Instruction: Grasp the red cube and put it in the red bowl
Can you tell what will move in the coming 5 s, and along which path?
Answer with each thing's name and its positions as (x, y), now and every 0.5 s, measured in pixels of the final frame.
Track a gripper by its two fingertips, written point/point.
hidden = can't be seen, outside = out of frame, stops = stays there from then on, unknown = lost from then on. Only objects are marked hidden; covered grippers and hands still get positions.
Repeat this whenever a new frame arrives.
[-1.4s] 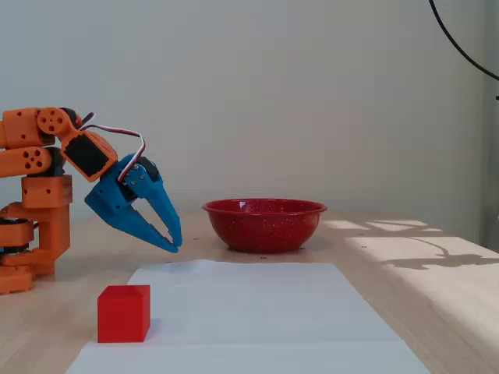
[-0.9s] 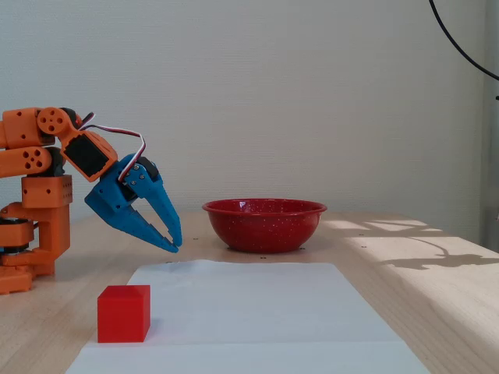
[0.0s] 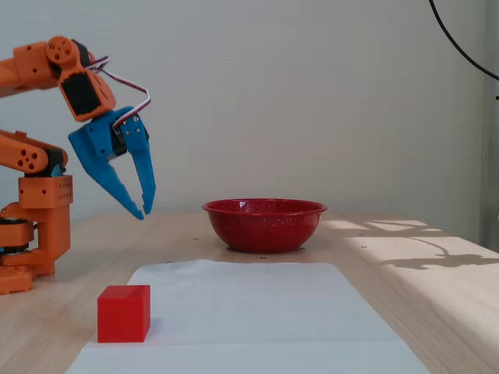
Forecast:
red cube: (124, 313) (124, 313) (124, 313) (124, 313) (124, 313) (124, 313) (124, 313) (124, 313) (124, 313) (144, 277) (178, 216)
blue gripper: (142, 218)/(148, 213) (136, 185)/(143, 180) (117, 192)/(126, 188) (93, 221)/(143, 222) (86, 255)/(205, 230) (80, 288)/(230, 229) (86, 320)/(237, 253) (82, 334)/(231, 273) (82, 335)/(194, 309) (107, 299)/(193, 288) (149, 237)/(215, 230)

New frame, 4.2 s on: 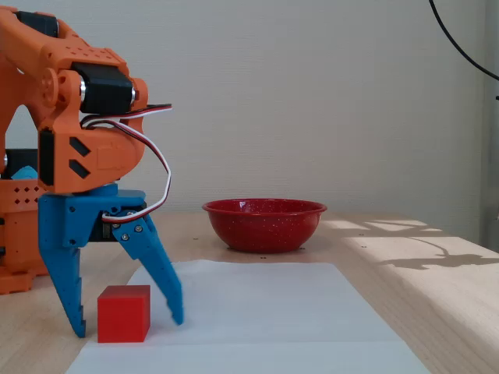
red cube: (124, 313) (158, 252) (191, 192) (227, 144) (257, 122) (244, 131) hidden hidden hidden hidden hidden
blue gripper: (82, 336)/(179, 323) (124, 274)/(202, 264) (165, 212)/(224, 206) (209, 164)/(252, 157) (244, 141)/(277, 129) (233, 146)/(260, 135) (234, 183)/(278, 161) (224, 159)/(250, 145) (213, 136)/(222, 129) (213, 169)/(216, 163) (215, 217)/(217, 210)

